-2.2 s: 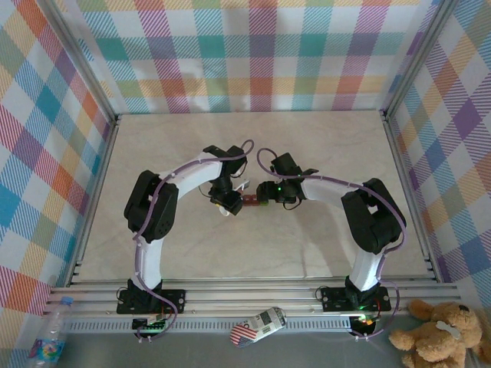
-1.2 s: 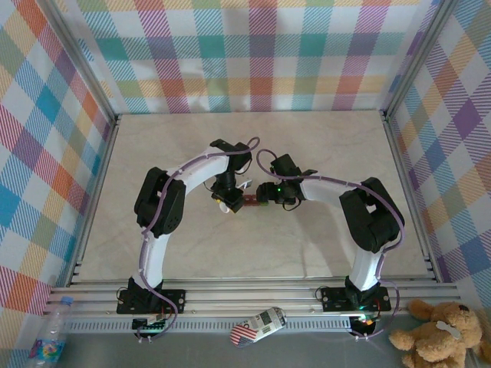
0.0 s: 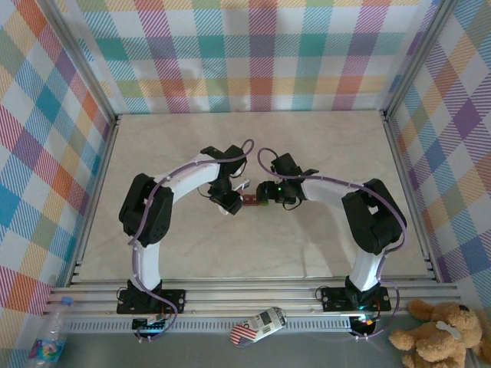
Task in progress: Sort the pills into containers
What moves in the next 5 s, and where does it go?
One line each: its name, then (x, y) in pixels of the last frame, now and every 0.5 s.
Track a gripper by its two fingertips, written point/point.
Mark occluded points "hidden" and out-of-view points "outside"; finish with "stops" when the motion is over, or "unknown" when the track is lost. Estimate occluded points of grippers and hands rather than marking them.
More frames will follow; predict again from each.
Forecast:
white pill bottle: (227, 205) (232, 196) (236, 178) (236, 158) (232, 140) (232, 146) (235, 152) (244, 155) (254, 158) (259, 160) (260, 161)
white bottle cap: hidden hidden (300, 189) (300, 189) (300, 189) (300, 189) (300, 189) (290, 174) (279, 159) (273, 151) (271, 154)
robot's left gripper: (224, 207)/(233, 212) (227, 197)/(235, 202) (231, 185)/(240, 190) (235, 153)/(244, 159) (227, 139)/(238, 145) (226, 144)/(237, 150) (231, 151)/(241, 158) (241, 163)/(249, 170) (252, 162)/(259, 169) (259, 160)/(265, 168) (260, 160)/(265, 169)
robot's right gripper: (260, 196)/(277, 198) (262, 193)/(279, 195) (274, 186)/(292, 189) (294, 177)/(313, 180) (292, 185)/(310, 186) (290, 190)/(306, 190) (293, 190)/(305, 190) (290, 177)/(299, 178) (275, 144)/(284, 145) (269, 149)/(278, 150) (268, 152)/(276, 153)

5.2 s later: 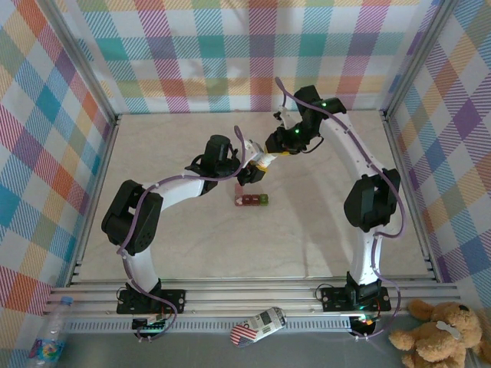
white pill bottle: (260, 162) (260, 166) (260, 168) (259, 165) (261, 160) (258, 153) stops
white bottle cap: (271, 155) (268, 160) (267, 163) (266, 160) (267, 155) (263, 147) stops
robot's left gripper: (261, 161)/(266, 169) (262, 163)/(266, 172) (261, 166)/(265, 175) (259, 164)/(264, 173) (260, 158)/(266, 167) (257, 150)/(263, 158) (260, 150)/(265, 158) stops
robot's right gripper: (267, 153)/(274, 154) (265, 158)/(273, 158) (264, 161)/(270, 163) (262, 158)/(270, 162) (259, 157)/(270, 162) (267, 152)/(283, 159) (273, 140)/(286, 145) (266, 131)/(279, 136) (261, 140)/(273, 143) (260, 143)/(269, 145) (259, 144)/(265, 146)

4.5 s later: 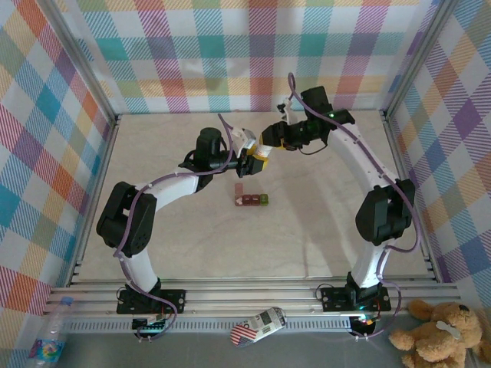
white pill bottle: (261, 152) (260, 152) (256, 153) (256, 148) (256, 143) (259, 145) (260, 147) (260, 147) (259, 149) (258, 150) (259, 145)
white bottle cap: (265, 143) (265, 143) (261, 144) (260, 139) (259, 134) (263, 136) (265, 138) (265, 139) (264, 140) (263, 142) (263, 137)
robot's left gripper: (262, 152)/(267, 160) (259, 154)/(265, 160) (254, 154)/(262, 161) (256, 144)/(264, 151) (253, 141)/(260, 147) (261, 145)/(266, 152) (262, 148)/(266, 155) (262, 150)/(266, 157) (261, 150)/(266, 157) (257, 154)/(264, 161) (259, 144)/(266, 151)
robot's right gripper: (260, 143)/(269, 145) (259, 144)/(265, 146) (255, 144)/(262, 147) (256, 137)/(271, 144) (272, 136)/(288, 143) (265, 128)/(280, 128) (262, 136)/(274, 136) (261, 138)/(271, 138) (261, 139)/(268, 140) (259, 142)/(266, 145) (261, 132)/(273, 139)

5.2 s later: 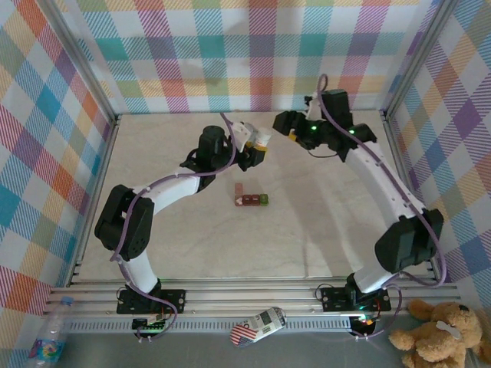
white pill bottle: (260, 142) (261, 143) (262, 145) (262, 146) (262, 146) (263, 150) (265, 151) (264, 146) stops
white bottle cap: (264, 133) (265, 134) (266, 136) (266, 137) (266, 138) (268, 142) (269, 143) (268, 137) stops
robot's left gripper: (258, 142)/(265, 149) (263, 143)/(268, 151) (265, 145)/(269, 152) (265, 146)/(269, 153) (265, 146)/(269, 154) (265, 152)/(270, 159) (262, 152)/(270, 159) (262, 140)/(269, 147) (263, 145)/(268, 153) stops
robot's right gripper: (274, 125)/(288, 134) (269, 125)/(284, 128) (262, 135)/(275, 135) (260, 136)/(274, 137) (261, 135)/(273, 136) (262, 140)/(269, 142) (261, 140)/(271, 145) (267, 130)/(284, 139) (266, 127)/(282, 125) (263, 135)/(277, 133) (263, 138)/(275, 136)

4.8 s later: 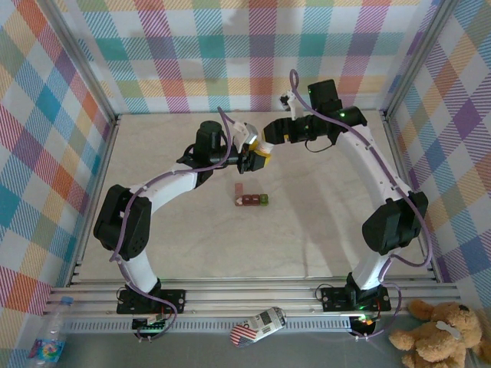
white pill bottle: (262, 147) (262, 147) (262, 141) (261, 131) (261, 125) (262, 127) (262, 129) (262, 133) (259, 132) (254, 125) (256, 125)
white bottle cap: (267, 139) (267, 139) (266, 133) (264, 123) (265, 117) (266, 119) (267, 120) (267, 125) (263, 124) (256, 117) (259, 118)
robot's left gripper: (266, 149)/(270, 157) (266, 148)/(270, 156) (258, 146)/(265, 152) (257, 131)/(265, 137) (258, 125)/(265, 131) (264, 129)/(269, 136) (265, 130)/(269, 137) (264, 135)/(269, 141) (260, 135)/(268, 140) (254, 123)/(262, 128) (255, 129)/(261, 135)
robot's right gripper: (263, 136)/(276, 134) (264, 140)/(272, 139) (259, 136)/(266, 138) (259, 121)/(273, 129) (280, 107)/(295, 112) (266, 115)/(279, 117) (264, 119)/(274, 120) (263, 123)/(269, 125) (261, 122)/(269, 126) (269, 112)/(284, 122) (269, 105)/(284, 108)

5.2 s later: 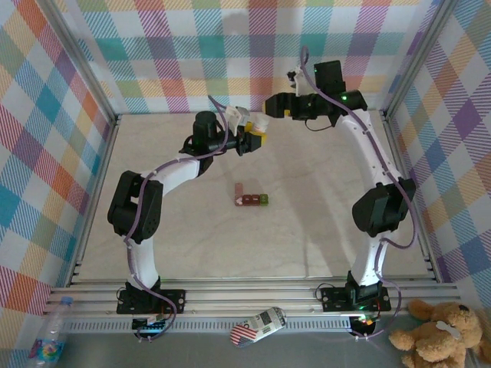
white pill bottle: (259, 127) (259, 130) (259, 130) (260, 132) (260, 135) (260, 130) (265, 125) (267, 131) (267, 133) (266, 134) (265, 140)
white bottle cap: (262, 120) (264, 122) (264, 122) (265, 125) (265, 127) (264, 122) (270, 119) (272, 124) (272, 125) (272, 127) (271, 133)
robot's left gripper: (260, 129)/(265, 135) (263, 131)/(267, 137) (263, 131)/(267, 137) (262, 134)/(267, 140) (261, 139)/(268, 144) (260, 131)/(267, 136) (269, 127)/(273, 134) (271, 132)/(274, 139) (271, 134)/(274, 141) (269, 134)/(273, 141) (267, 140)/(273, 146)
robot's right gripper: (264, 110)/(278, 111) (259, 120)/(272, 120) (260, 121)/(269, 121) (259, 123)/(266, 125) (259, 127)/(267, 131) (270, 121)/(285, 128) (272, 109)/(286, 108) (269, 120)/(281, 119) (266, 122)/(277, 121) (266, 126)/(273, 126) (265, 129)/(272, 132)

